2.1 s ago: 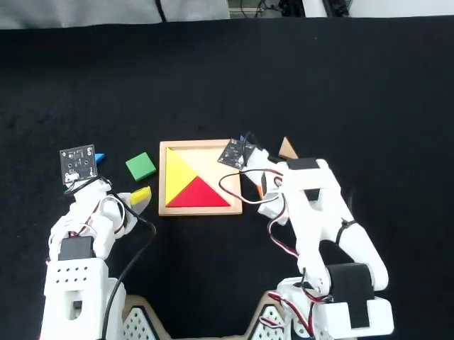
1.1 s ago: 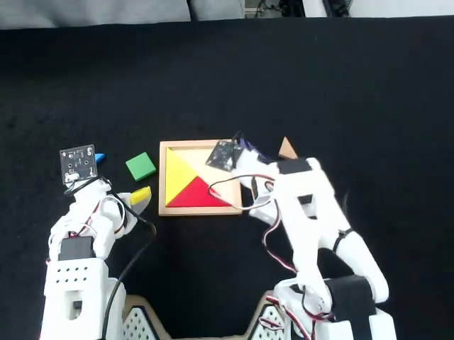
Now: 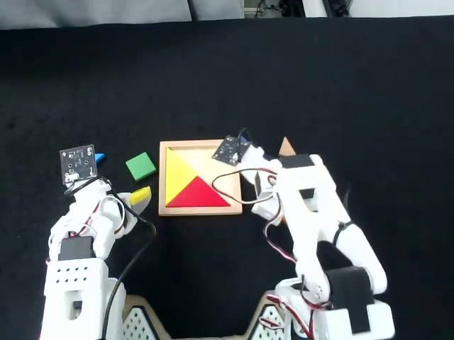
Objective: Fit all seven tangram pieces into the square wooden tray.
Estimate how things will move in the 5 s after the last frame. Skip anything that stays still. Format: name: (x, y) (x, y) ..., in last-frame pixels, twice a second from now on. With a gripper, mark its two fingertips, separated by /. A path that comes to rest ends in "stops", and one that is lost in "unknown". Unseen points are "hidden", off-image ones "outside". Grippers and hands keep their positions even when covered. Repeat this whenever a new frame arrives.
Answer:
orange parallelogram: (272, 207) hidden hidden (270, 211) (270, 209) (271, 207) (272, 204) (272, 201) (247, 176) (226, 174) (222, 183)
right gripper: (264, 209)/(277, 195) (261, 210)/(275, 198) (263, 213)/(276, 201) (263, 214)/(276, 202) (262, 212)/(276, 200) (264, 210)/(277, 197) (265, 207)/(278, 194) (267, 204)/(279, 192) (242, 181)/(254, 169) (220, 176)/(236, 170) (214, 183)/(230, 176)

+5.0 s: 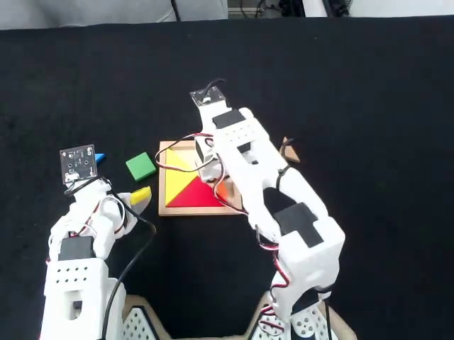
right gripper: (214, 183)/(230, 176) (214, 182)/(230, 176) (216, 174)/(233, 168) (217, 167)/(234, 159) (215, 166)/(231, 158) (215, 168)/(230, 159) (217, 167)/(232, 158) (245, 162)/(261, 155) (280, 158)/(296, 153) (280, 157)/(298, 149) (280, 156)/(297, 147)

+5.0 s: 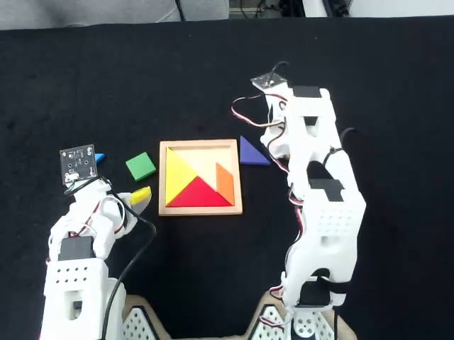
small tan triangle: (288, 150) (288, 150) (282, 149) (276, 147) (270, 145) (270, 145) (273, 146) (271, 145) (268, 143) (266, 142) (248, 151)
right gripper: (280, 156)/(297, 147) (280, 154)/(297, 147) (275, 152)/(291, 145) (269, 150)/(285, 143) (263, 147)/(279, 142) (264, 147)/(279, 142) (268, 147)/(282, 142) (265, 146)/(279, 141) (262, 144)/(277, 140) (260, 141)/(274, 138) (241, 151)/(256, 147)

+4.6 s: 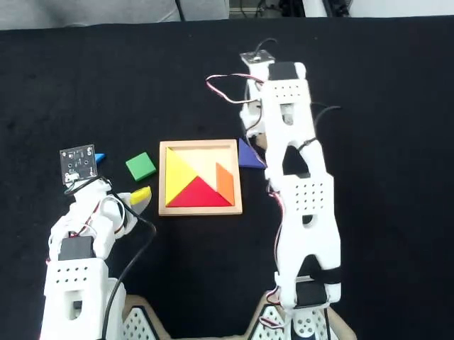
small tan triangle: (265, 142) (244, 154) (223, 171) (215, 178) stops
right gripper: (260, 141)/(274, 137) (237, 154)/(251, 149) (215, 171)/(229, 164) (207, 177)/(221, 171) (204, 177)/(218, 170) (202, 175)/(216, 167) (201, 172)/(215, 164) (199, 169)/(214, 160) (234, 152)/(250, 146) (268, 136)/(286, 132) (273, 151)/(291, 146)

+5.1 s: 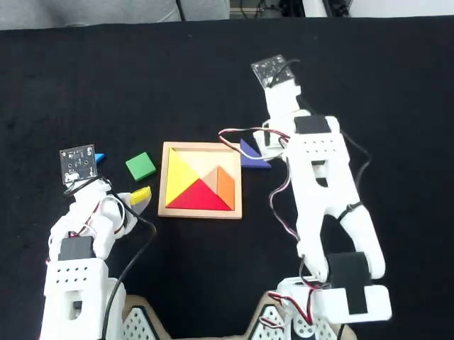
left gripper: (99, 190)/(148, 189) (100, 190)/(140, 191) (101, 190)/(133, 191) (105, 189)/(138, 189) stops
right gripper: (272, 156)/(290, 150) (261, 164)/(278, 155) (253, 170)/(269, 158) (258, 168)/(273, 157) (257, 170)/(273, 158) (257, 170)/(273, 158) (257, 174)/(272, 162) (253, 175)/(268, 162) (248, 176)/(263, 162) (248, 175)/(263, 161) (255, 173)/(269, 159)

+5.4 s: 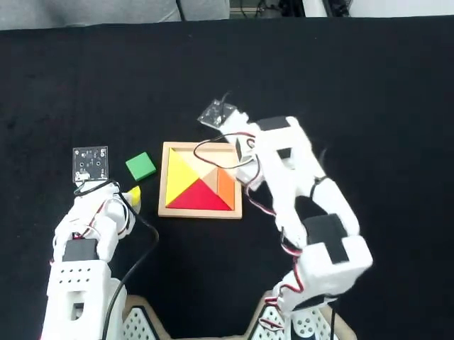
orange parallelogram: (226, 188) (220, 189) (215, 190) stops
small tan triangle: (211, 179) (206, 181) (201, 182) stops
square wooden tray: (201, 180) (195, 182) (190, 183) stops
large yellow triangle: (179, 177) (173, 179) (168, 182) stops
large red triangle: (199, 198) (194, 199) (189, 201) stops
right gripper: (248, 180)/(263, 165) (248, 175)/(263, 160) (248, 170)/(263, 156) (247, 169)/(262, 155) (246, 170)/(260, 157) (243, 174)/(258, 160) (244, 170)/(259, 157) (247, 167)/(261, 154) (247, 164)/(261, 151) (244, 160)/(259, 147) (242, 156)/(256, 142)

